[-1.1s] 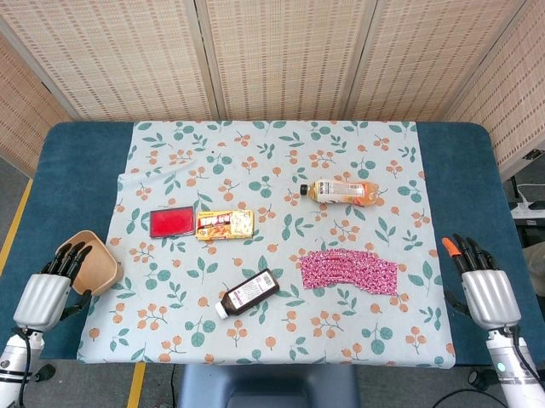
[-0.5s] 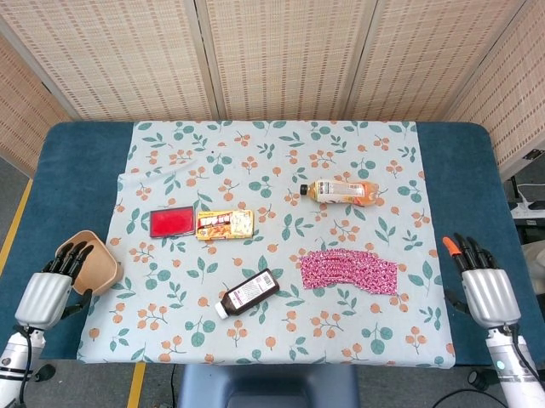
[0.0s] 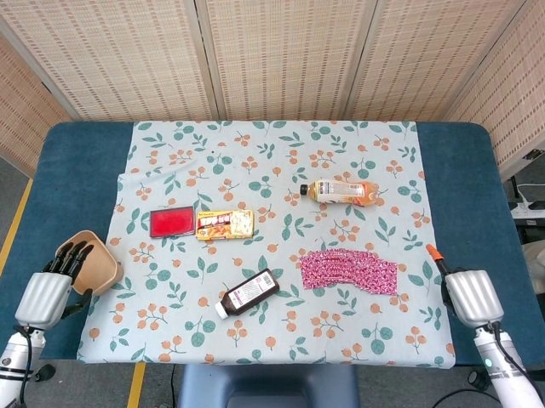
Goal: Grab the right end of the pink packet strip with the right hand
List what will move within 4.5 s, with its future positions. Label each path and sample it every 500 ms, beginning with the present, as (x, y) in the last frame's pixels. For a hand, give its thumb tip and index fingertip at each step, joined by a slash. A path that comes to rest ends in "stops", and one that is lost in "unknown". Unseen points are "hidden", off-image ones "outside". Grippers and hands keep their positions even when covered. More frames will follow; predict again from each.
pink patterned playing card: (384, 278) (384, 278) (384, 278) (387, 278) (400, 287) (427, 321) stops
pink patterned playing card: (378, 277) (378, 277) (378, 277) (378, 277) (378, 277) (378, 277) (378, 277) (378, 277) (387, 274) (410, 266)
right hand: (445, 288)/(428, 247) (419, 296)/(402, 265) (403, 299)/(388, 275) (404, 298)/(389, 276) (412, 301)/(399, 279) (421, 305)/(414, 289) (411, 298)/(397, 279) (396, 293)/(381, 273) (402, 288)/(388, 269) (424, 284)/(412, 263)

